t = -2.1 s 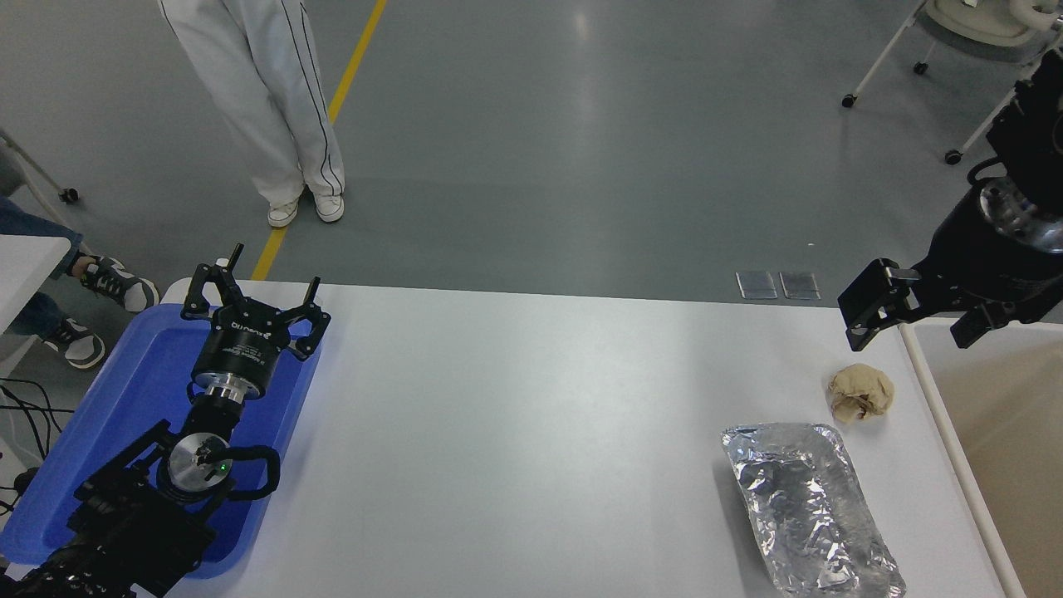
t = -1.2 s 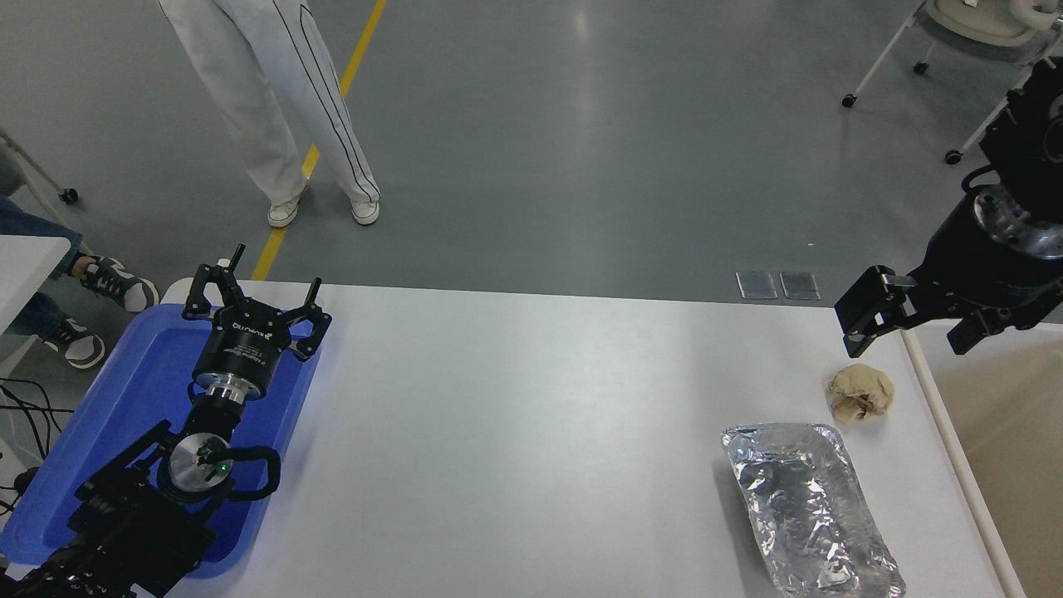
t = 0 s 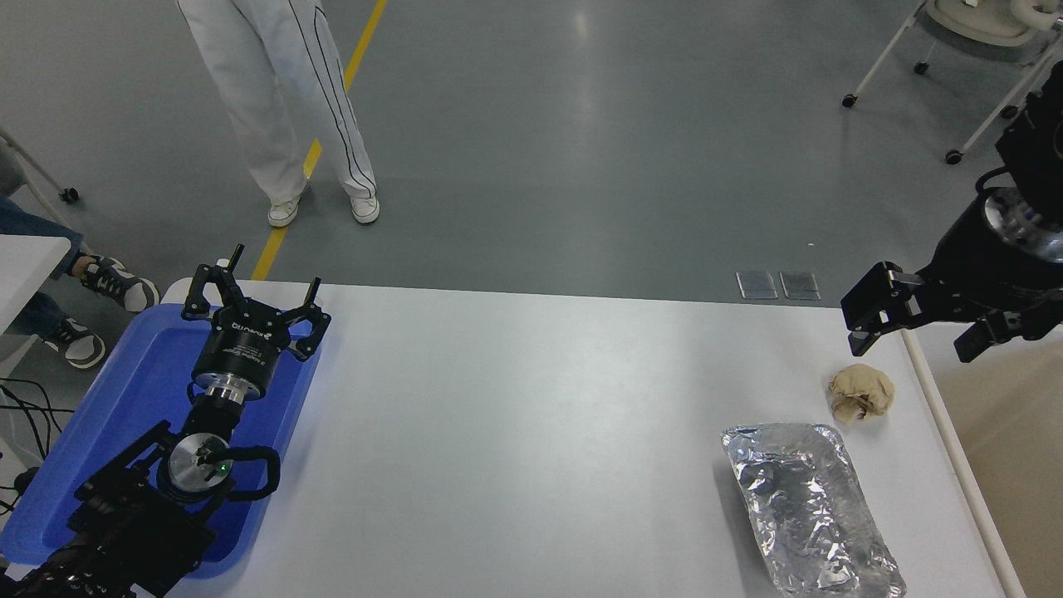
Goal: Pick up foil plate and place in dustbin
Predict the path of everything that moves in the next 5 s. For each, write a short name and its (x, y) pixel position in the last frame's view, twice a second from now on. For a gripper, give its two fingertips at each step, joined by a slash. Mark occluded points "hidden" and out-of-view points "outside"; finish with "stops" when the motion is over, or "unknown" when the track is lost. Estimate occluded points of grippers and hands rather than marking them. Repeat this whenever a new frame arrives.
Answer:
silver foil plate: (811, 510) (811, 510) (811, 510) (811, 510) (811, 510) (811, 510) (811, 510) (811, 510) (816, 512) (822, 523) (832, 483)
robot's right gripper: (864, 344)/(964, 351) (869, 364)/(969, 373) (873, 410)/(963, 411) (858, 458)/(937, 452) (848, 479)/(921, 478) (841, 492)/(909, 493) (833, 505)/(899, 507) (847, 516)/(855, 516) (852, 520)/(852, 520) (868, 525)/(868, 525) (882, 500)/(882, 500)

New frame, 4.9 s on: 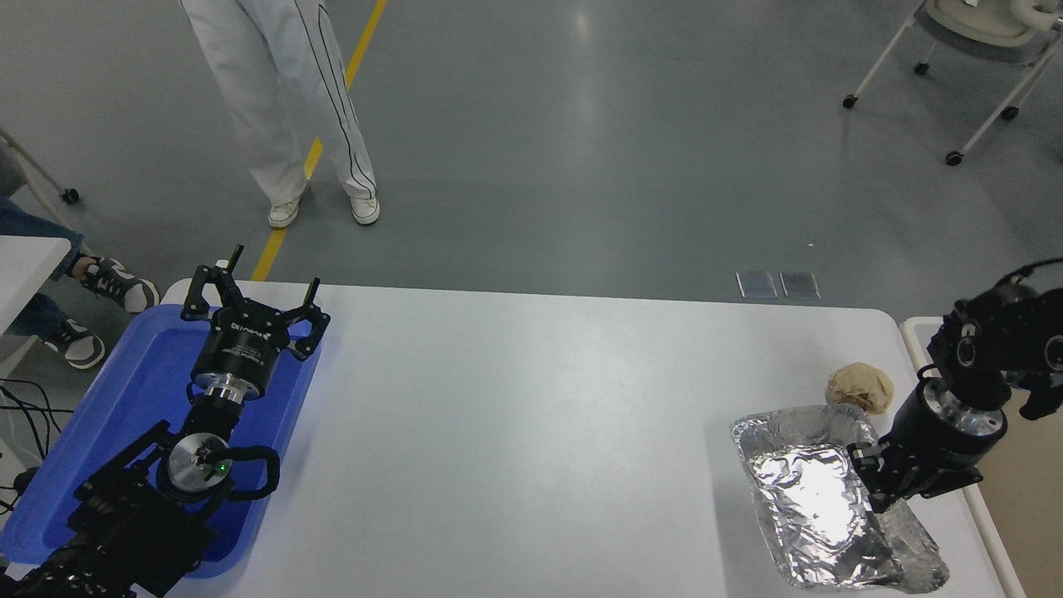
silver foil plate: (830, 498) (837, 434) (870, 351) (889, 284) (904, 276) (969, 298) (1035, 340) hidden hidden hidden (1061, 455)
robot's right gripper: (882, 514)/(882, 514) (888, 435)/(888, 435) (930, 344)/(930, 344) (948, 284)/(948, 284) (961, 275)/(961, 275) (1028, 301)/(1028, 301) outside outside outside outside outside

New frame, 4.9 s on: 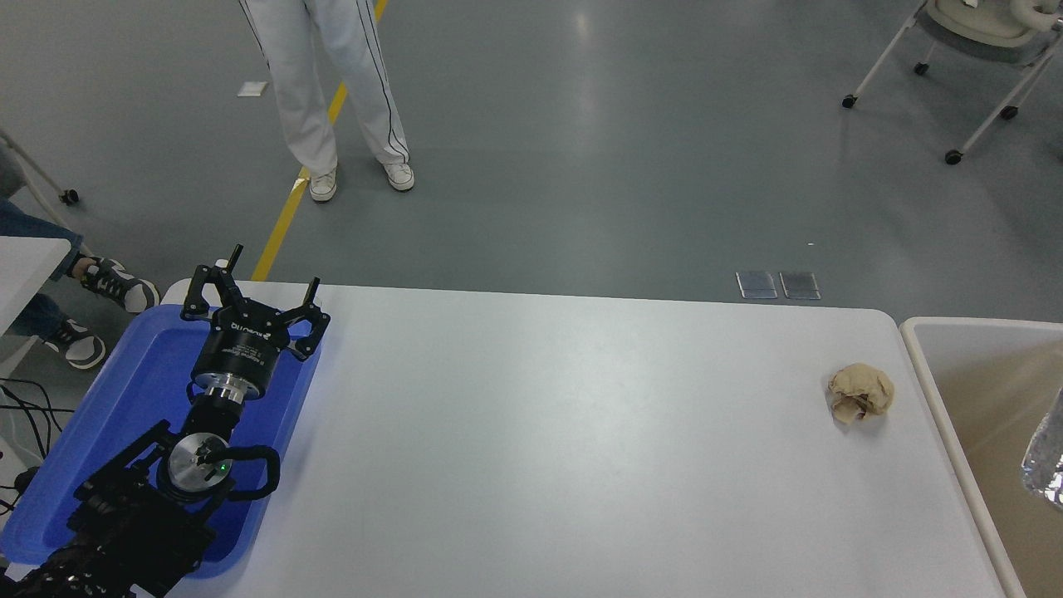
silver foil plate: (1061, 457) (1061, 444) (1061, 438) (1033, 505) hidden hidden hidden hidden hidden hidden hidden
robot's right gripper: outside outside outside outside outside outside outside (1027, 371)/outside (976, 327)/outside (894, 280)/(998, 280) (870, 273)/(974, 269)

